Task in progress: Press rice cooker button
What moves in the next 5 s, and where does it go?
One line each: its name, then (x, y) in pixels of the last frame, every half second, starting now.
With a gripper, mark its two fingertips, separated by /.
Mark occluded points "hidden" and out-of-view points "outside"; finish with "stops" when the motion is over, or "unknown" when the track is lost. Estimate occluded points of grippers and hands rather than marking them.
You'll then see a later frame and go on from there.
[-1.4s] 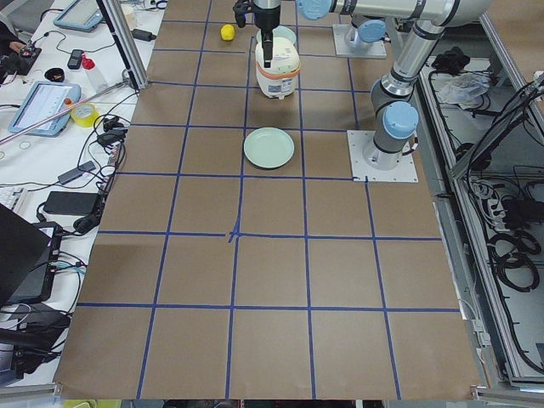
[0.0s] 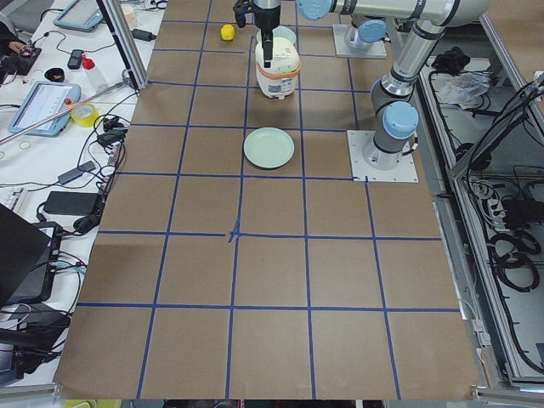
right gripper: (269, 20)/(269, 19) (269, 20)/(269, 19) (269, 26)/(269, 24) (269, 33)/(269, 31) (269, 39)/(269, 37) (269, 43)/(269, 41) (269, 46)/(269, 44) (269, 48)/(269, 46) (269, 50)/(269, 48) stops

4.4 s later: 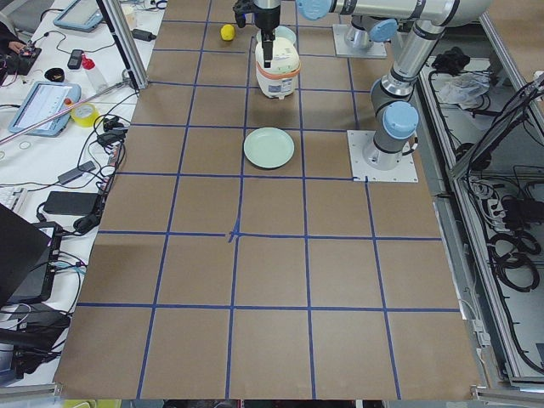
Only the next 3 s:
white rice cooker lid: (278, 54) (278, 54) (278, 49) (282, 45) (287, 44) stops
right gripper: (269, 51)/(269, 49) (269, 52)/(269, 51) (269, 46)/(269, 44) (269, 37)/(269, 35) (269, 30)/(269, 28) (269, 24)/(269, 22) (269, 18)/(269, 16)

